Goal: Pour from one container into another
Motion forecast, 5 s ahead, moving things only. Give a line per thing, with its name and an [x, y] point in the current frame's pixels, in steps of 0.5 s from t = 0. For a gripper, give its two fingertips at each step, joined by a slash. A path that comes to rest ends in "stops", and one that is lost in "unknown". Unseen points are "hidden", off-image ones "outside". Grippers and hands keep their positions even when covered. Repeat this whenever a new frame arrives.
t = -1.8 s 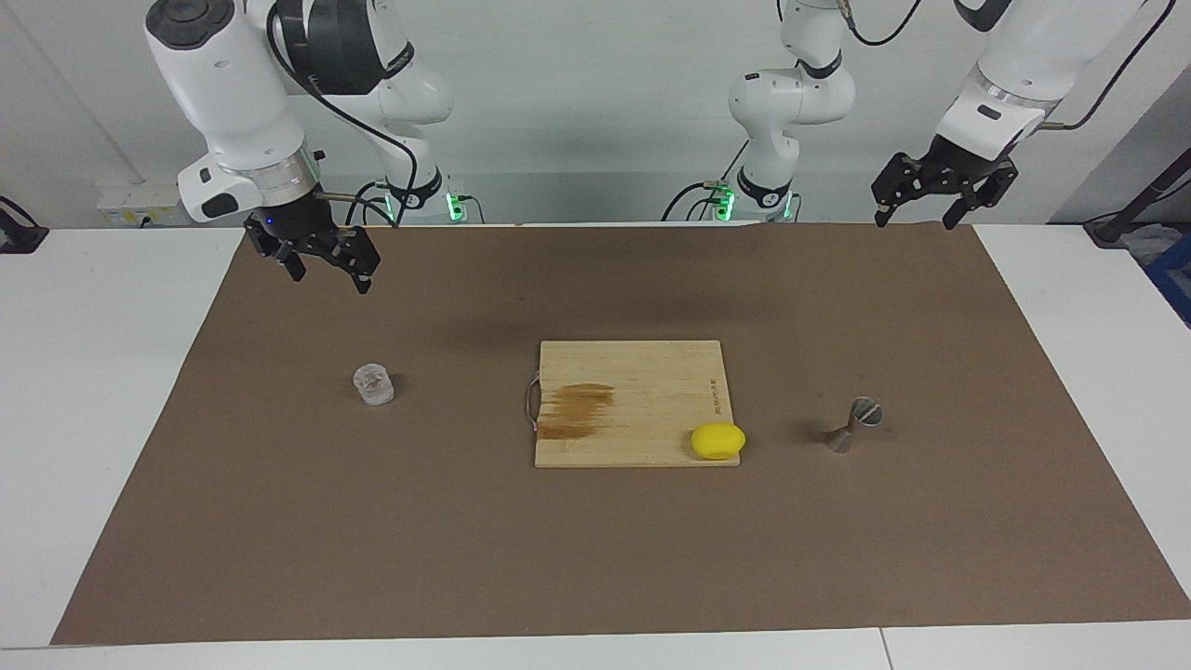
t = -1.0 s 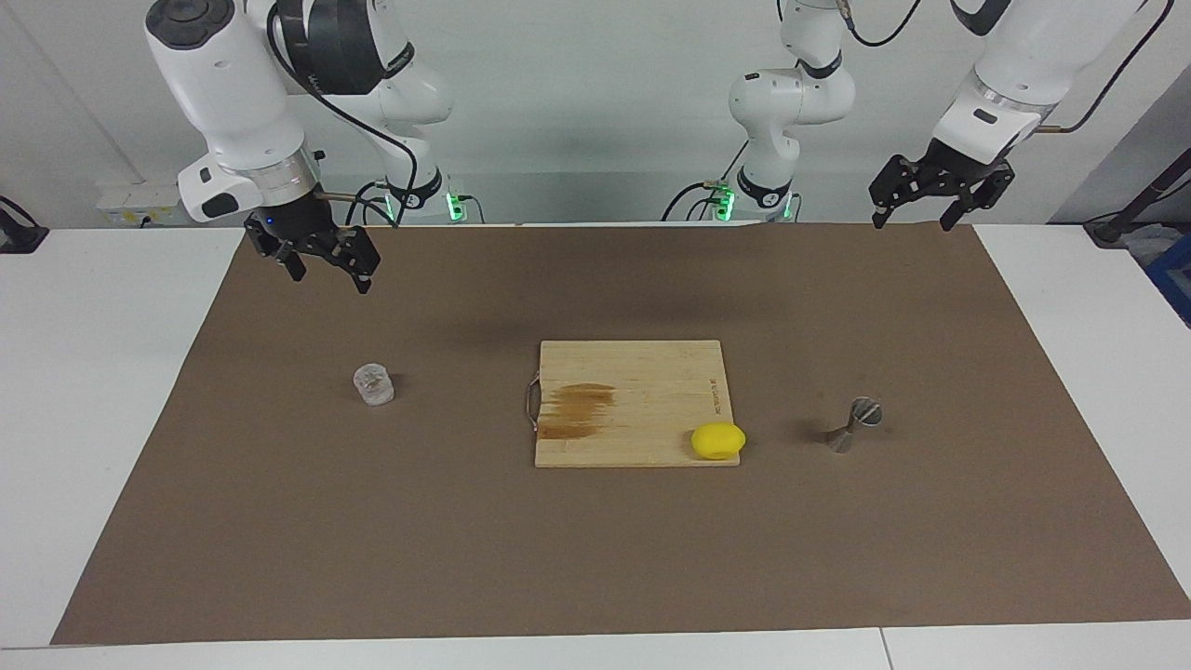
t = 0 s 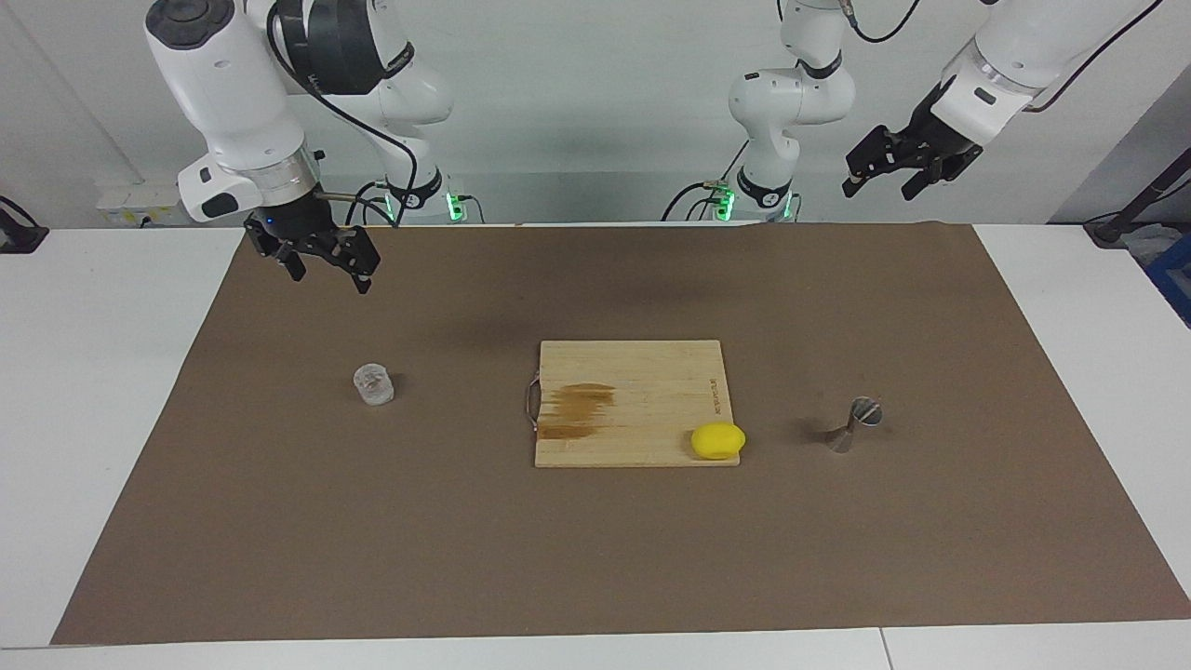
robot's left gripper: [851, 192]/[906, 194] [865, 271]/[896, 256] [908, 385]/[885, 336] [920, 420]/[890, 370] [893, 424]/[863, 375] [890, 429]/[859, 381] [885, 429]/[855, 382] [884, 436]/[852, 389] [880, 438]/[848, 391] [869, 432]/[849, 403] [863, 429]/[846, 404]
robot's right gripper: [303, 276]/[363, 288] [303, 276]/[363, 288] [303, 276]/[363, 288] [303, 276]/[363, 288] [303, 276]/[363, 288] [303, 276]/[363, 288] [301, 266]/[362, 277] [297, 251]/[364, 251] [294, 251]/[360, 251] [291, 252]/[355, 254] [290, 261]/[354, 266]

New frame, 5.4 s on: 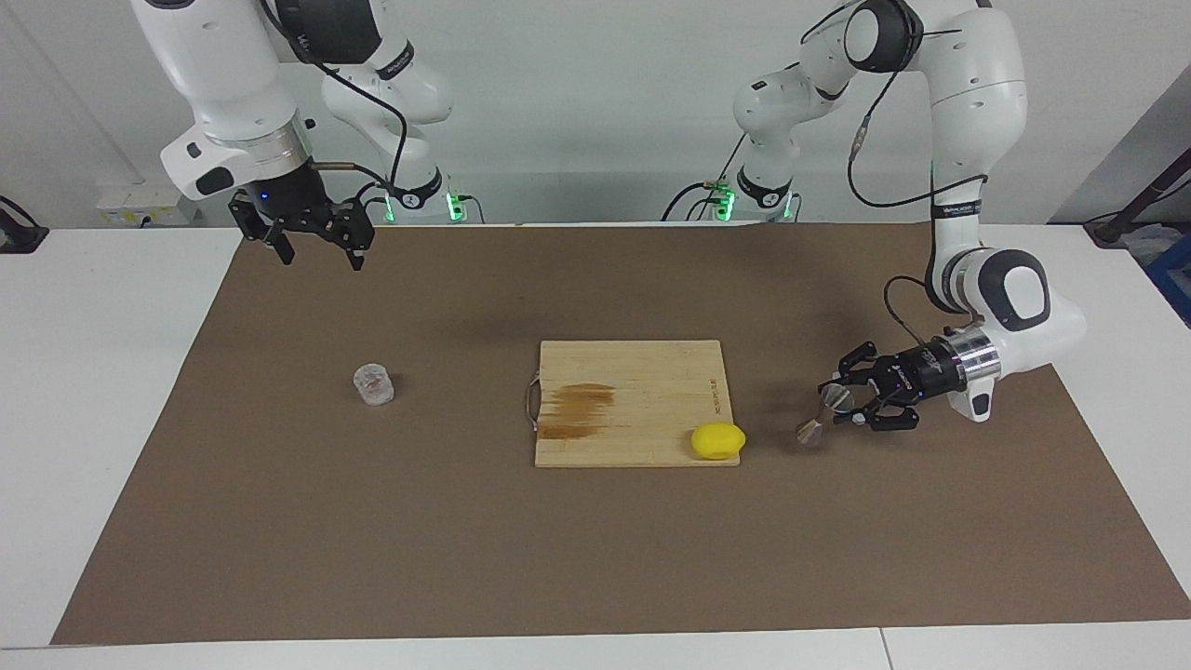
metal jigger: [823, 415] [745, 407] [663, 403] [603, 402] [588, 405] stops
robot's left gripper: [837, 420]/[823, 394] [764, 406]/[754, 378] [662, 410]/[655, 381] [589, 411]/[581, 383] [588, 417]/[579, 391] [592, 422]/[580, 396] [582, 418]/[571, 392] [590, 424]/[576, 391] [601, 427]/[582, 379] [623, 396]/[610, 345] [678, 390]/[679, 347]
robot's right gripper: [292, 259]/[356, 265] [289, 257]/[356, 263] [286, 257]/[353, 263] [286, 256]/[353, 263] [286, 256]/[353, 263] [289, 255]/[356, 262] [289, 255]/[356, 262] [280, 255]/[346, 262] [258, 246]/[325, 255] stops

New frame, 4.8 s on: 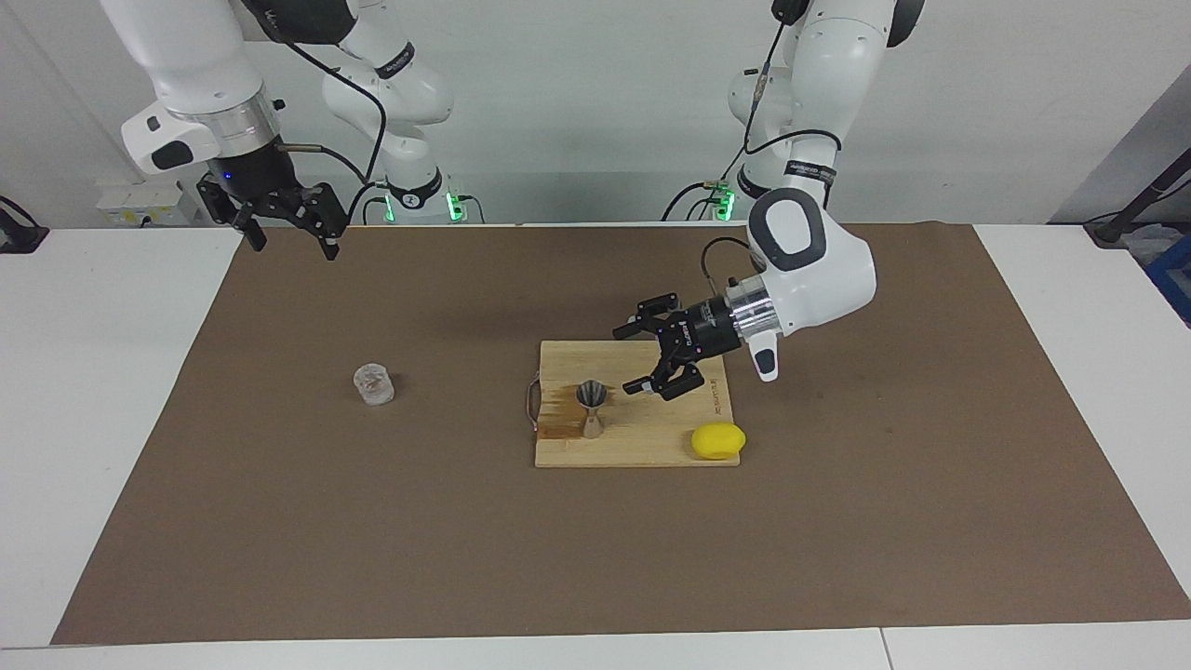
robot's left gripper: [654, 385]/[650, 338] [733, 404]/[741, 366] [834, 427]/[854, 392] [864, 361]/[923, 352] [867, 265]/[931, 263] [873, 244]/[935, 242] [885, 234]/[945, 234] stops
robot's right gripper: [261, 244]/[329, 253] [253, 243]/[320, 252] [272, 239]/[323, 261] [287, 252]/[301, 293] [310, 315]/[301, 364] [317, 350]/[301, 399] [327, 367]/[313, 415] [336, 368]/[325, 414] [356, 366]/[348, 409] [364, 364]/[357, 407] [372, 366]/[366, 408]

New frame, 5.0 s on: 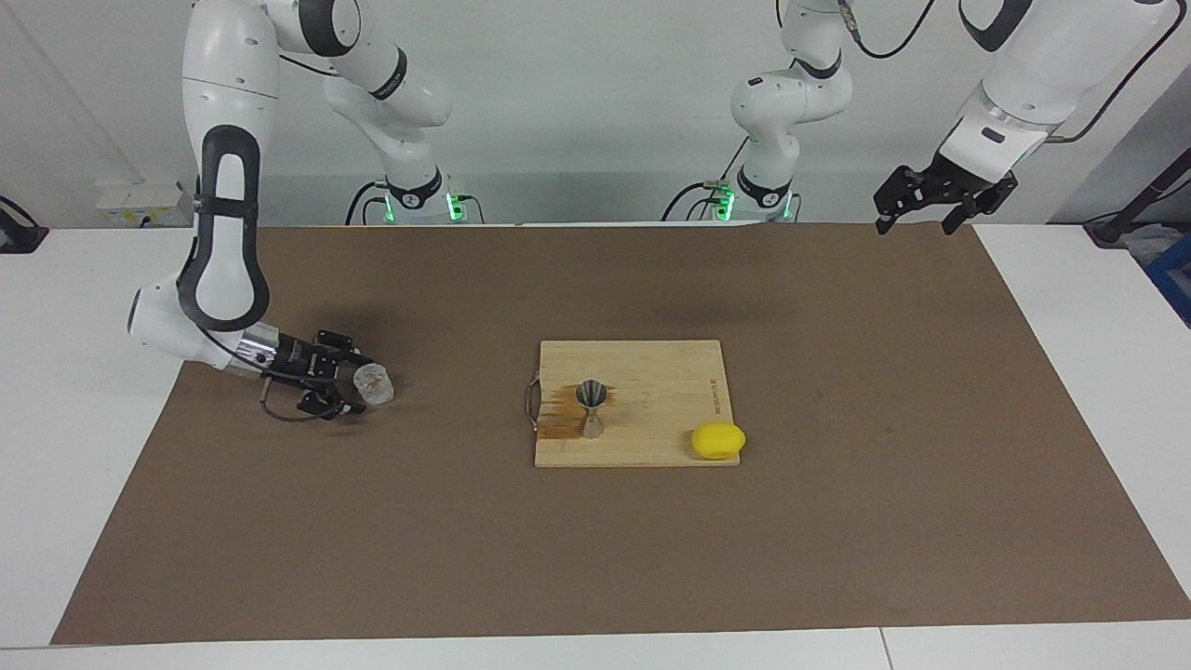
small clear glass: [374, 383] [374, 383] [374, 383] [376, 380] [374, 380] [379, 382] [415, 387] [459, 392] [509, 399] [539, 396] [550, 399]
robot's right gripper: [372, 366]/[366, 408] [378, 365]/[372, 407] [378, 366]/[372, 407] [380, 376]/[377, 399] [379, 377]/[375, 399] [382, 377]/[376, 401] [420, 383]/[413, 410] [459, 389]/[453, 416] [504, 396]/[496, 423] [536, 393]/[530, 420] [541, 397]/[537, 424]

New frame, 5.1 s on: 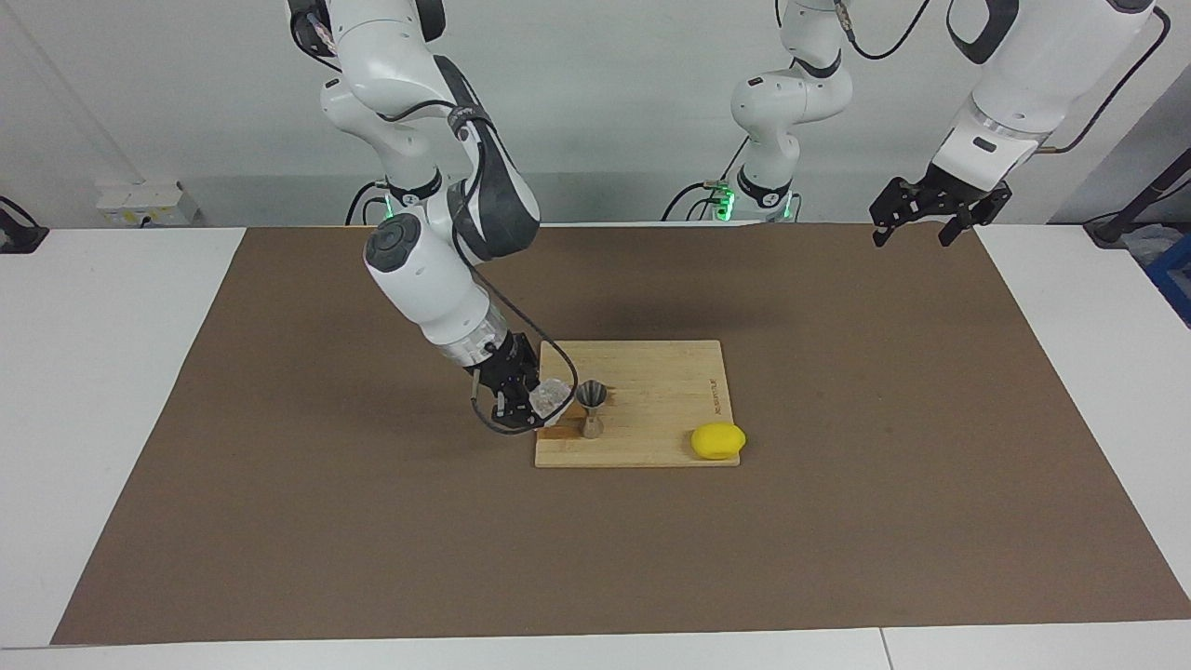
small clear glass: [551, 400] [557, 393] [562, 387] [566, 385] [564, 387] [567, 387] [570, 386] [571, 387] [569, 385] [566, 385] [557, 389]

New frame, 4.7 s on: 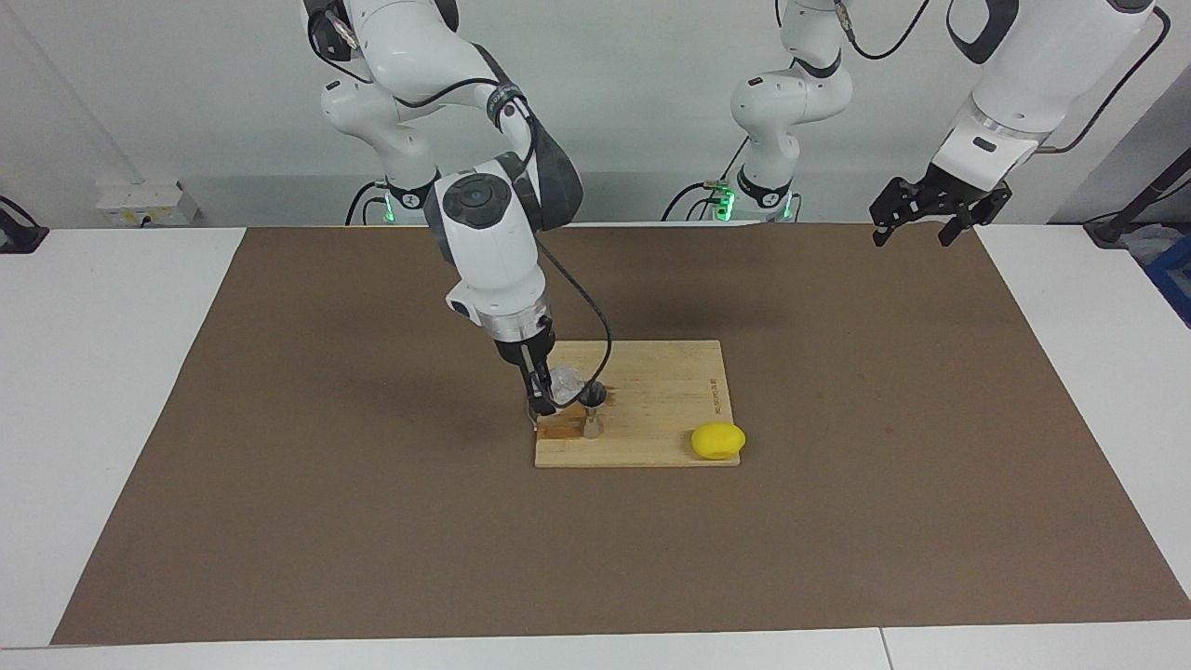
small clear glass: [566, 385] [551, 391] [526, 403] [493, 413] [452, 412] [412, 411] [378, 409] stops
robot's left gripper: [881, 241]/[942, 240] [881, 241]/[942, 240] [881, 241]/[942, 240] [881, 241]/[942, 240] [881, 241]/[942, 240] [881, 241]/[942, 240] [881, 241]/[942, 240] [881, 241]/[942, 240] [881, 241]/[942, 240] [820, 270]/[880, 267] [728, 292]/[782, 287]
robot's right gripper: [543, 387]/[547, 412] [537, 390]/[538, 417] [519, 401]/[517, 429] [456, 411]/[452, 439] [406, 408]/[403, 434] [387, 409]/[382, 435] [382, 406]/[378, 432] [369, 396]/[363, 440] [328, 383]/[336, 421] [298, 371]/[330, 397] [337, 366]/[383, 384]

